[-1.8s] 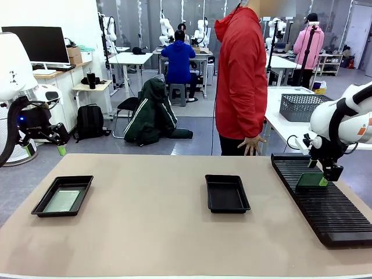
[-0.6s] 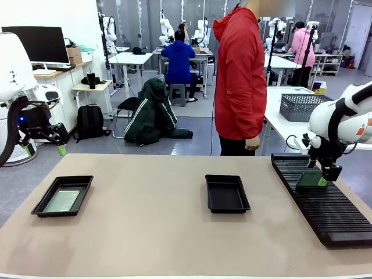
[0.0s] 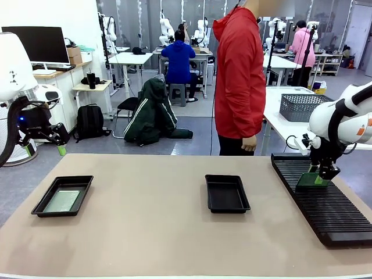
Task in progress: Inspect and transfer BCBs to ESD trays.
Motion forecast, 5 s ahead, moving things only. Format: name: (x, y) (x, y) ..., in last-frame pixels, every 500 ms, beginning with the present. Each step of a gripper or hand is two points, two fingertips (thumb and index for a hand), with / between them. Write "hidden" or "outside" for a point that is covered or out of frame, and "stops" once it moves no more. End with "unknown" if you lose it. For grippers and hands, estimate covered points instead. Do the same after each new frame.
green circuit board: (313, 180) (314, 180) (314, 179) (314, 179) (314, 179) (332, 155) (351, 122) (362, 96) (346, 103) (329, 109) (304, 119)
human hand: (256, 148)/(252, 151) (257, 141)/(253, 144) (255, 138)/(251, 140) (253, 134)/(249, 137) (249, 134)/(246, 136) (248, 134)/(244, 137) (248, 134)/(245, 137) (249, 134)/(246, 138) (251, 137)/(247, 140) (252, 140)/(248, 143) (254, 142)/(250, 145)
robot's right gripper: (312, 174)/(317, 181) (315, 177)/(315, 177) (315, 177)/(316, 177) (315, 177)/(316, 177) (315, 177)/(316, 177) (329, 156)/(329, 156) (360, 112)/(361, 112) (371, 93)/(371, 93) (370, 95)/(371, 95) (358, 98)/(359, 98) (302, 117)/(302, 117)

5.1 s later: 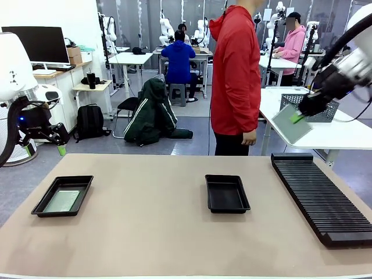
green circuit board: (292, 124) (251, 154) (231, 173) (227, 181) (223, 189) (223, 190) (224, 192) (224, 193) (226, 196) stops
robot's right gripper: (291, 123)/(291, 122) (251, 152)/(251, 152) (234, 170)/(233, 170) (226, 183)/(225, 182) (224, 186)/(224, 186) (224, 187)/(224, 186) (225, 188)/(224, 186) (231, 191)/(222, 183) (246, 189)/(227, 177) (261, 184)/(238, 175) (263, 183)/(239, 174)

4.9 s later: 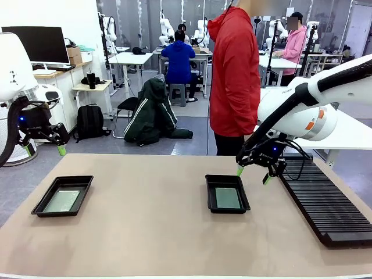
human hand: (254, 144)/(250, 146) (253, 144)/(249, 147) (254, 144)/(250, 146) (254, 142)/(250, 145) (255, 139)/(251, 142) (255, 135)/(251, 138) (253, 132)/(249, 135) stops
robot's left gripper: (61, 155)/(33, 155) (61, 155)/(33, 155) (61, 155)/(33, 155) (61, 155)/(33, 155) (78, 152)/(51, 152) (159, 148)/(130, 149) (202, 170)/(176, 169) (218, 182)/(194, 180) (221, 188)/(198, 186) stops
robot's right gripper: (263, 183)/(239, 174) (263, 183)/(239, 174) (263, 183)/(239, 174) (263, 183)/(239, 174) (266, 182)/(242, 172) (299, 178)/(280, 163) (318, 186)/(304, 169) (322, 188)/(308, 172) stops

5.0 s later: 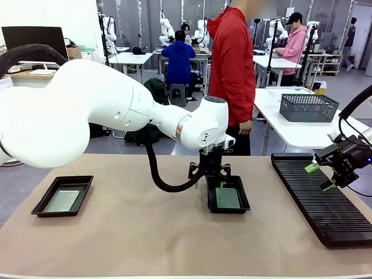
green circuit board: (227, 198) (227, 198) (227, 198) (226, 198) (226, 199) (227, 199) (225, 197) (211, 194) (188, 190) (166, 190) (143, 192)
black plastic tray: (227, 194) (227, 194) (226, 194) (225, 195) (225, 195) (226, 195) (224, 194) (209, 191) (186, 186) (163, 186) (140, 188)
human hand: (251, 131)/(247, 134) (250, 131)/(246, 134) (250, 132)/(246, 135) (250, 132)/(246, 135) (251, 133)/(247, 136) (253, 134)/(249, 137) (256, 137)/(252, 140) (259, 140)/(255, 143) (260, 141)/(255, 144) (260, 140)/(255, 143) (258, 137)/(253, 142)
robot's left gripper: (221, 189)/(199, 187) (219, 189)/(202, 188) (213, 190)/(206, 189) (210, 189)/(208, 189) (209, 189)/(208, 189) (209, 190)/(209, 189) (209, 188)/(208, 188) (199, 185)/(198, 185) (174, 180)/(173, 180) (137, 181)/(137, 182) (114, 182)/(113, 182)

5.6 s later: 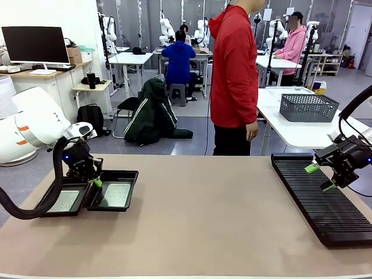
green circuit board: (115, 195) (117, 197) (118, 199) stops
human hand: (257, 134)/(251, 140) (252, 131)/(248, 135) (250, 129)/(246, 132) (249, 128)/(246, 131) (250, 129)/(247, 132) (252, 130)/(248, 133) (251, 128)/(247, 132) (253, 133)/(249, 137) (253, 139)/(249, 142) (254, 143)/(250, 146) (258, 145)/(254, 147)
robot's left gripper: (99, 186)/(98, 186) (100, 187)/(99, 187) (103, 191)/(102, 191) (103, 193)/(102, 193) (104, 193)/(103, 193) (106, 192)/(101, 194) (110, 188)/(95, 193) (110, 177)/(91, 181) (104, 157)/(82, 156) (105, 152)/(83, 151) (105, 152)/(83, 151)

